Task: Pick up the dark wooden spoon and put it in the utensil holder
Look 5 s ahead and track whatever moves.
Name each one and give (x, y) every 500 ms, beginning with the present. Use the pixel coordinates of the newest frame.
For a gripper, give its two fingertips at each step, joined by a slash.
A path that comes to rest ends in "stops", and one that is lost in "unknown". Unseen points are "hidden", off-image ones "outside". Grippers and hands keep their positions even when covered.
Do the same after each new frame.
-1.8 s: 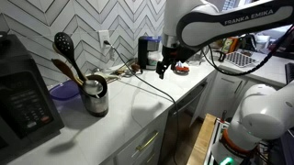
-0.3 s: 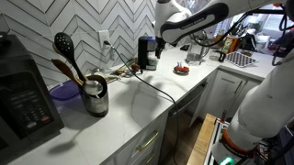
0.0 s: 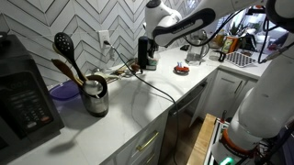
dark wooden spoon: (135, 67) (135, 67) (135, 67) (135, 67) (135, 67) (135, 67) (135, 66) (135, 58) (137, 53) (136, 47) (131, 37)
blue plastic lid: (153, 39) hidden hidden hidden hidden hidden hidden (158, 39) (160, 57) (162, 72) (162, 72)
gripper: (156, 48)/(152, 57) (152, 51)/(150, 61) (141, 52)/(143, 62) (138, 54)/(139, 63) (136, 58)/(138, 67) (134, 64)/(135, 71) (136, 68)/(136, 69) (136, 60)/(136, 61) (139, 50)/(139, 51) (138, 50)/(138, 51) (128, 35)/(128, 36)

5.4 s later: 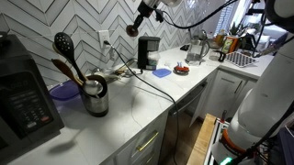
dark wooden spoon: (132, 32) (137, 40) (140, 47) (133, 44) (133, 39) (138, 35) (141, 36) (140, 32) (138, 26) (118, 30) (102, 35)
gripper: (132, 33)/(132, 34) (143, 52)/(143, 53) (140, 47)/(140, 47) (129, 40)/(128, 40) (128, 34)/(127, 33) (144, 27)/(144, 24) (143, 28)/(143, 25) (143, 27)/(143, 24) (142, 6)/(142, 2) outside (107, 18)/(107, 15)

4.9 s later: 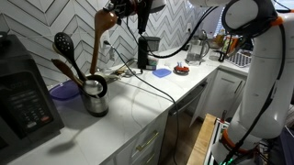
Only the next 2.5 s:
dark wooden spoon: (101, 33) (106, 46) (106, 60) (107, 66) (108, 73) (109, 78)
gripper: (105, 16)/(105, 12) (109, 30)/(109, 26) (108, 43)/(107, 40) (104, 55)/(103, 52) (104, 61)/(103, 58) (105, 53)/(103, 38)

